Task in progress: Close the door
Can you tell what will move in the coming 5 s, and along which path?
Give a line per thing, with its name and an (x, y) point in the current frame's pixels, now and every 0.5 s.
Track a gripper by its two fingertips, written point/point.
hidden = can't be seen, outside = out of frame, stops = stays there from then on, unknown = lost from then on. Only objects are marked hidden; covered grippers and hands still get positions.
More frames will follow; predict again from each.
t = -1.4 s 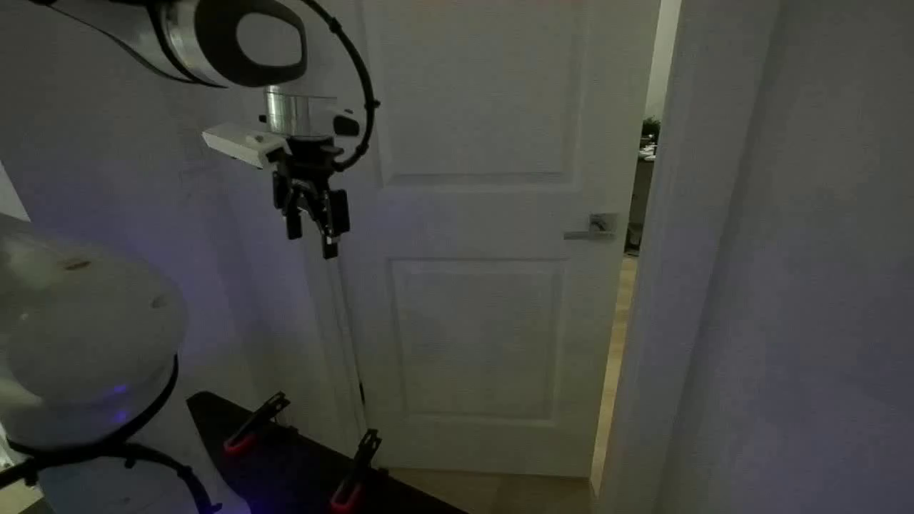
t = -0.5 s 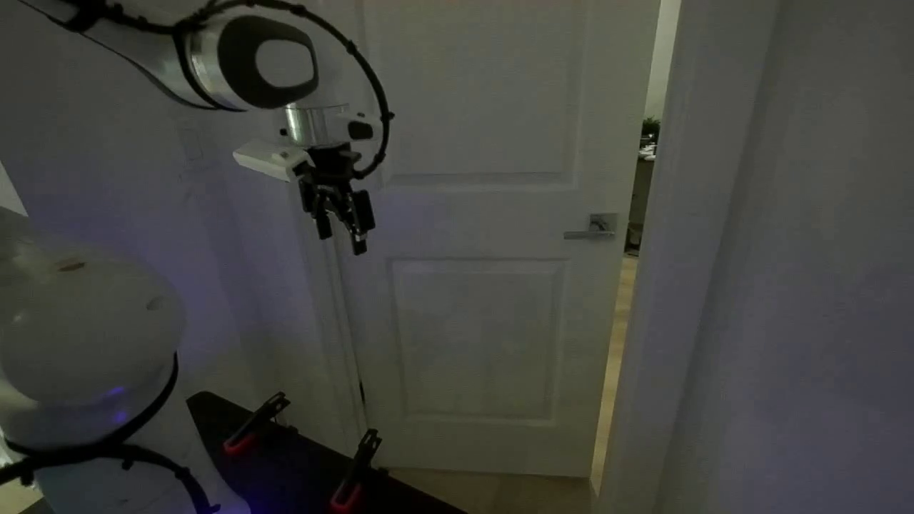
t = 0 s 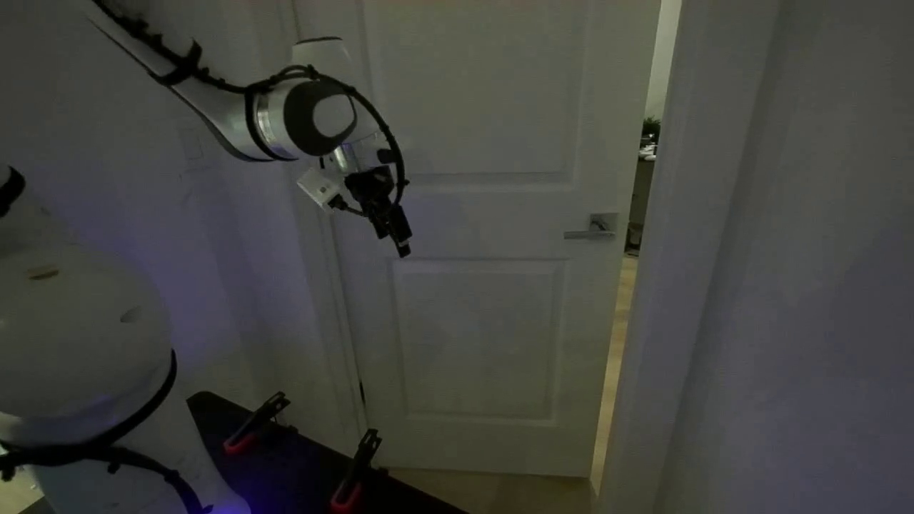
gripper: (408, 254)/(387, 237) (444, 236)/(430, 219) (476, 224)/(464, 209) (511, 221)/(496, 207) (539, 225)/(523, 212) (556, 228)/(539, 215) (572, 229)/(554, 217) (582, 234)/(563, 222) (586, 243)/(567, 230) (591, 246)/(578, 237) (588, 244)/(584, 241)

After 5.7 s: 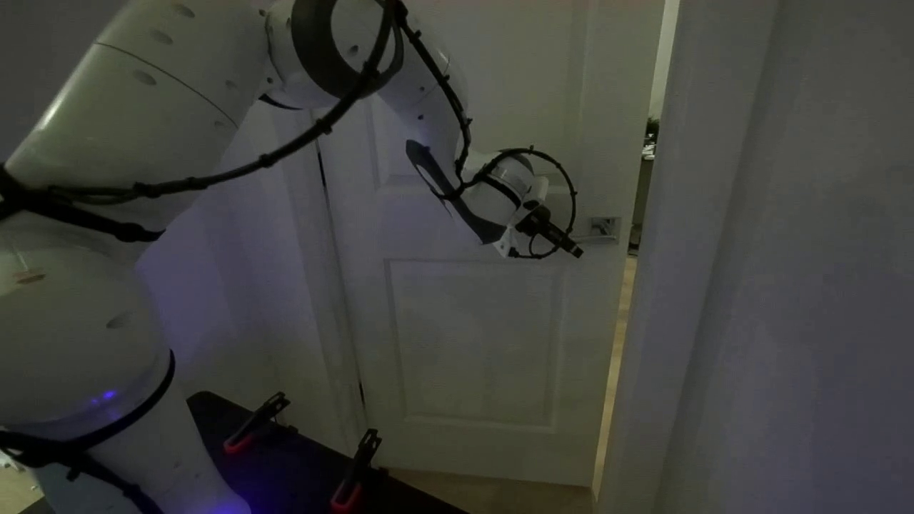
gripper: (581, 255)/(576, 252) (575, 264)/(570, 261) (573, 264)/(569, 261) (532, 282)/(527, 277) (521, 252)/(509, 241) (546, 216)/(527, 206) (569, 209)/(550, 199) (581, 221)/(564, 207) (583, 238)/(567, 222) (588, 249)/(572, 232) (594, 254)/(578, 236)

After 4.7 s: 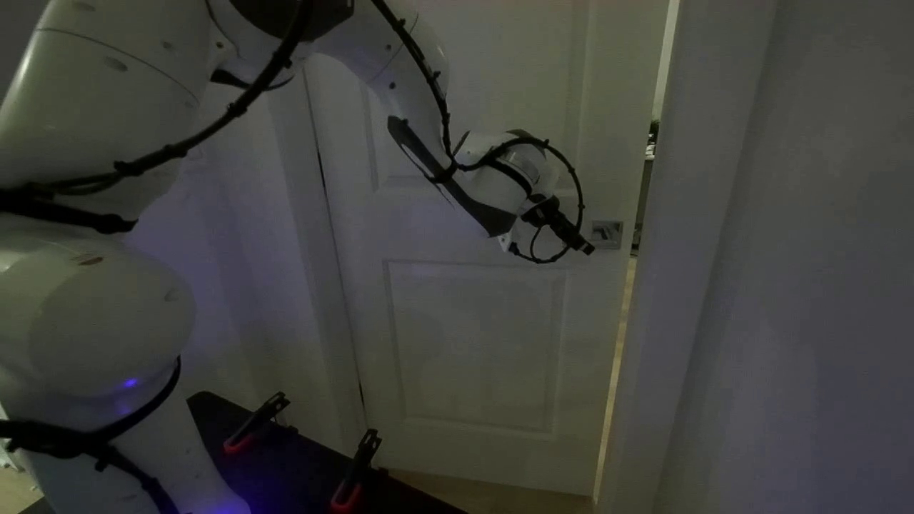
gripper: (591, 250)/(575, 233) (594, 257)/(578, 239) (597, 260)/(583, 244) (595, 255)/(590, 250) (594, 257)/(591, 253) (582, 270)/(578, 266) (565, 285)/(562, 281) (538, 302)/(534, 297) (503, 282)/(491, 268) (533, 225)/(517, 212) (566, 201)/(551, 193)

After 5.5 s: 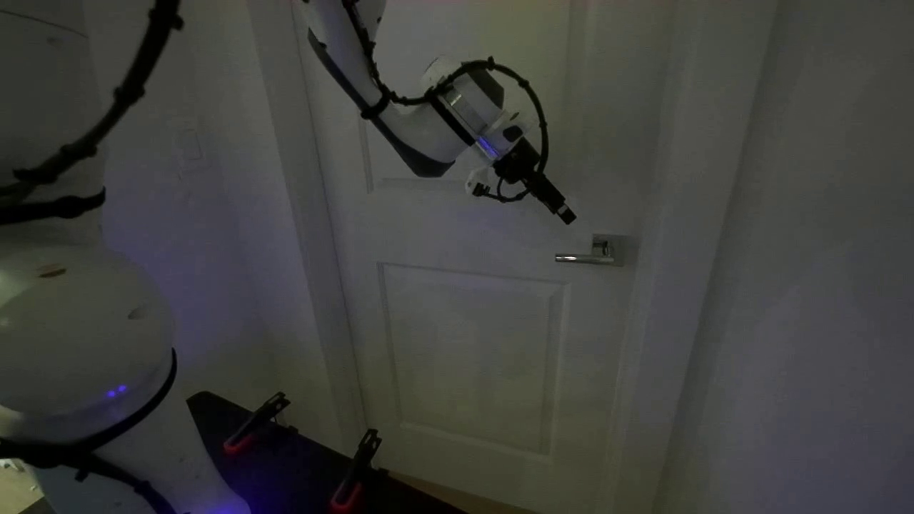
gripper: (573, 219)/(558, 210) (575, 237)/(561, 227) (578, 258)/(564, 245) (583, 269)/(569, 253) (585, 271)/(572, 254) (593, 284)/(581, 264) (587, 301)/(576, 279) (546, 280)/(536, 261) (513, 241)/(500, 226) (533, 219)/(519, 208) (559, 225)/(545, 212)

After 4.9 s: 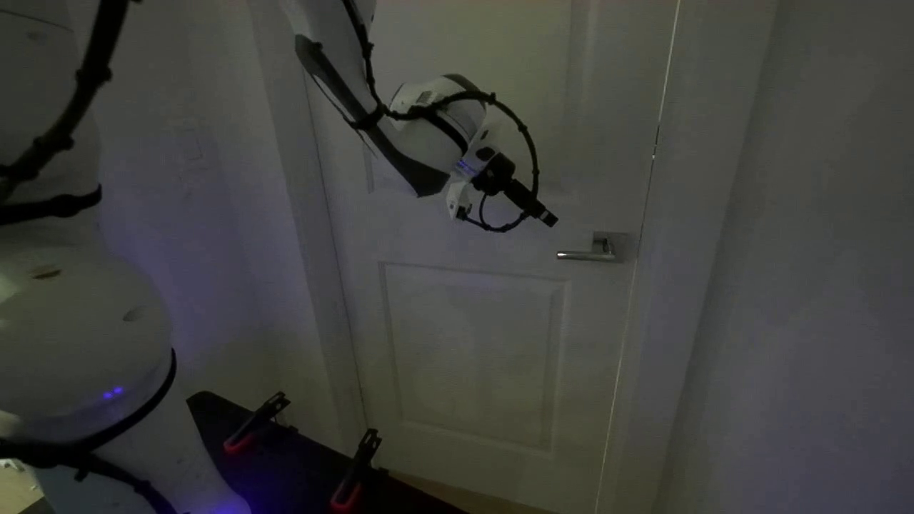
gripper: (554, 222)/(539, 210) (567, 232)/(552, 215) (575, 246)/(559, 227) (583, 260)/(566, 241) (593, 269)/(575, 249) (599, 271)/(588, 259) (596, 271)/(592, 266) (592, 280)/(590, 276) (564, 286)/(563, 284) (530, 303)/(529, 302) (475, 301)/(471, 291)

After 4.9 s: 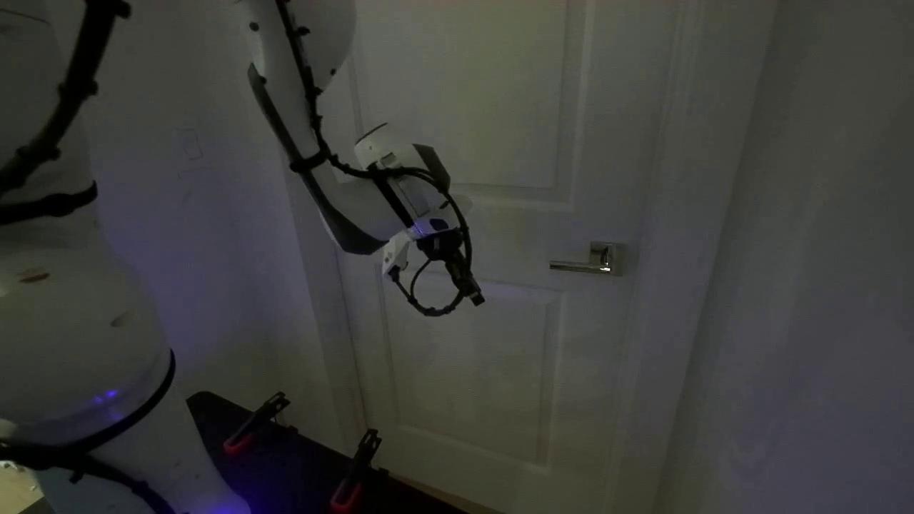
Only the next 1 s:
gripper: (481, 302)/(478, 293) (446, 278)/(435, 260) (447, 235)/(431, 222)

